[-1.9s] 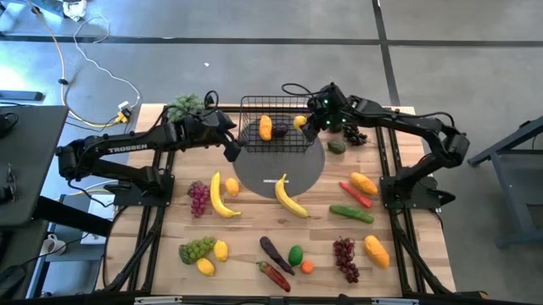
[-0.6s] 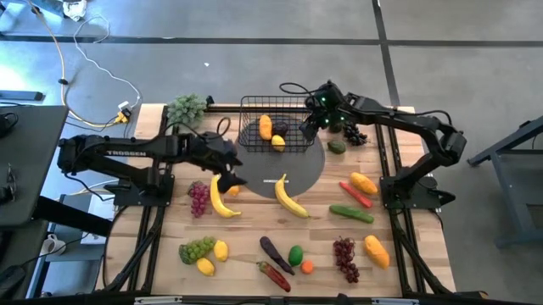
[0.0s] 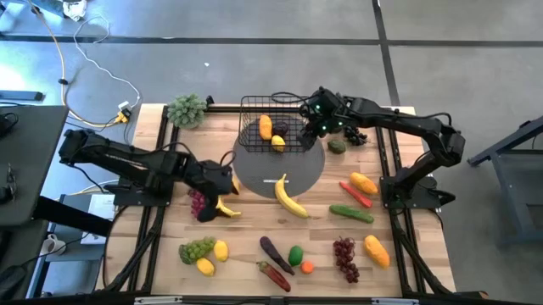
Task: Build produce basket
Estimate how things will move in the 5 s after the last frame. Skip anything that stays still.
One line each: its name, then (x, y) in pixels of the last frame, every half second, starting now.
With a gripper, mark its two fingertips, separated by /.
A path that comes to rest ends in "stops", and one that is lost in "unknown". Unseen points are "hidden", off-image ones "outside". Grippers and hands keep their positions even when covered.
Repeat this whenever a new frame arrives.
yellow lemon: (221, 250) (221, 250) (221, 250) (221, 250) (221, 250) (222, 251) (223, 251) hidden (240, 225) (249, 190) (257, 149)
robot's left gripper: (238, 196)/(230, 218) (234, 217)/(219, 238) (233, 234)/(216, 253) (234, 242)/(215, 259) (234, 242)/(216, 258) (233, 244)/(215, 258) (231, 245)/(218, 256) (230, 244)/(224, 251) (240, 228)/(236, 236) (253, 185)/(253, 193) (261, 142)/(264, 150)
robot's right gripper: (296, 140)/(303, 134) (293, 155)/(299, 149) (291, 160)/(298, 154) (291, 160)/(298, 154) (291, 160)/(299, 154) (291, 160)/(299, 154) (291, 160)/(299, 154) (291, 160)/(299, 154) (292, 157)/(299, 151) (292, 142)/(299, 137) (293, 127)/(301, 122)

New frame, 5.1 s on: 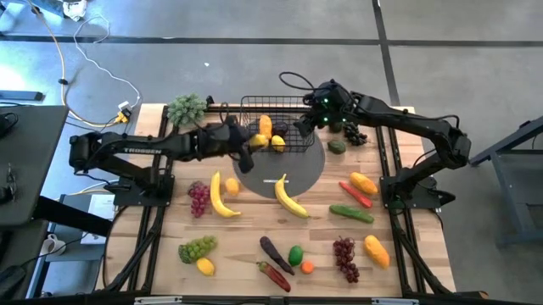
yellow lemon: (258, 141) (254, 126) (257, 125) (257, 126) (256, 131) (255, 137) (254, 141) stops
robot's left gripper: (260, 135)/(263, 143) (256, 122)/(261, 129) (260, 123)/(264, 129) (259, 121)/(263, 128) (255, 116)/(263, 127) (253, 111)/(262, 121) (246, 100)/(256, 111) (244, 109)/(253, 118) (242, 123)/(250, 131) (239, 130)/(247, 138) (238, 131)/(246, 139)
robot's right gripper: (294, 123)/(301, 119) (299, 113)/(307, 108) (302, 113)/(310, 108) (311, 117)/(320, 112) (317, 124)/(329, 118) (333, 131)/(343, 123) (337, 140)/(346, 132) (333, 146)/(342, 138) (335, 150)/(344, 143) (335, 151)/(343, 145) (335, 149)/(339, 147)

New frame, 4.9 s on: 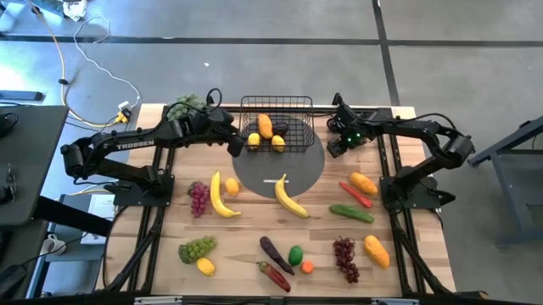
dark green avocado: hidden hidden (316, 103) (305, 114) (298, 128) (297, 132) stops
robot's left gripper: (238, 131)/(247, 138) (238, 133)/(246, 140) (239, 134)/(247, 142) (239, 134)/(247, 142) (239, 134)/(247, 142) (239, 134)/(247, 142) (236, 137)/(244, 145) (234, 149)/(244, 153) (235, 162)/(246, 164) (227, 168)/(239, 170) (224, 178)/(237, 180)
robot's right gripper: (336, 150)/(340, 148) (332, 134)/(337, 132) (319, 107)/(324, 104) (306, 121)/(310, 117) (298, 134)/(302, 131) stops

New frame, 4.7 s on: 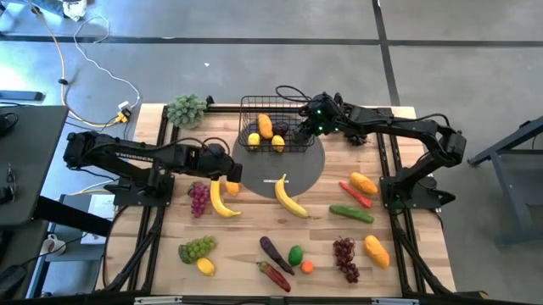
orange-yellow lemon: (232, 186) (232, 186) (232, 186) (232, 186) hidden (254, 133) (251, 125) (249, 118) (250, 121) (252, 126) (252, 126)
robot's left gripper: (225, 172)/(237, 174) (223, 181)/(236, 183) (225, 185)/(238, 186) (226, 187)/(236, 188) (240, 177)/(249, 178) (253, 141)/(261, 142) (249, 122)/(256, 126) (248, 117)/(253, 125) (248, 116)/(253, 125) (247, 114)/(253, 126) (243, 108)/(251, 120)
robot's right gripper: (293, 131)/(301, 126) (295, 134)/(303, 129) (295, 136)/(302, 130) (295, 136)/(302, 130) (295, 131)/(302, 125) (295, 122)/(303, 117) (295, 122)/(302, 119) (292, 134)/(300, 132) (289, 150)/(298, 148) (290, 163)/(298, 160) (289, 181)/(297, 177)

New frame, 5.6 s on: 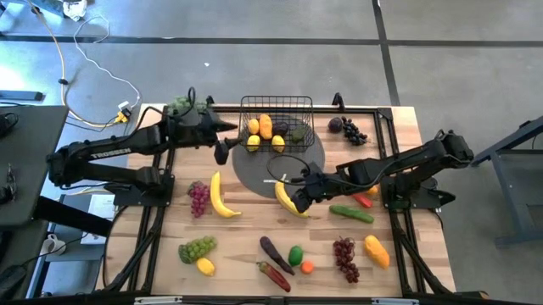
green lime: (295, 255) (295, 255) (295, 255) (295, 255) (295, 255) (295, 255) (295, 255) (293, 251) (287, 228) (280, 205) (274, 180)
robot's left gripper: (238, 128)/(243, 140) (240, 153)/(245, 163) (234, 173)/(240, 180) (231, 182)/(238, 188) (232, 191)/(240, 197) (232, 191)/(241, 198) (232, 193)/(241, 199) (232, 192)/(240, 199) (233, 186)/(242, 192) (234, 172)/(243, 179) (235, 158)/(244, 167)
robot's right gripper: (291, 199)/(299, 193) (293, 212)/(302, 200) (303, 220)/(305, 201) (306, 242)/(295, 220) (308, 260)/(293, 242) (305, 265)/(289, 249) (303, 263)/(290, 249) (300, 260)/(293, 250) (301, 249)/(296, 239) (289, 224)/(288, 214) (273, 184)/(277, 176)

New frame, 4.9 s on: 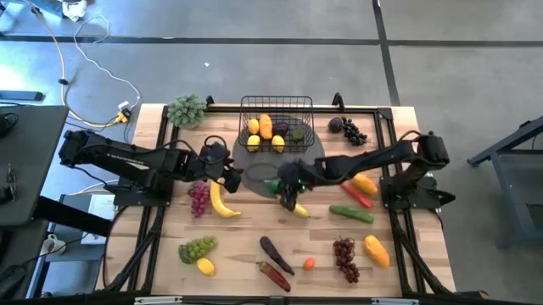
green lime: (275, 186) (272, 152) (272, 126) (271, 129) (270, 130) (265, 143) stops
robot's left gripper: (234, 160)/(243, 169) (236, 147)/(244, 158) (235, 135)/(245, 143) (235, 134)/(245, 143) (239, 143)/(248, 152) (236, 157)/(244, 167) (235, 181)/(235, 195) (231, 199)/(224, 215) (223, 215)/(214, 231) (208, 225)/(204, 241) (200, 234)/(196, 251)
robot's right gripper: (275, 192)/(279, 183) (266, 155)/(272, 149) (271, 130)/(276, 125) (269, 133)/(274, 128) (268, 135)/(274, 128) (263, 128)/(270, 121) (266, 134)/(274, 128) (257, 145)/(266, 139) (258, 168)/(267, 160) (260, 187)/(269, 178) (263, 201)/(272, 191)

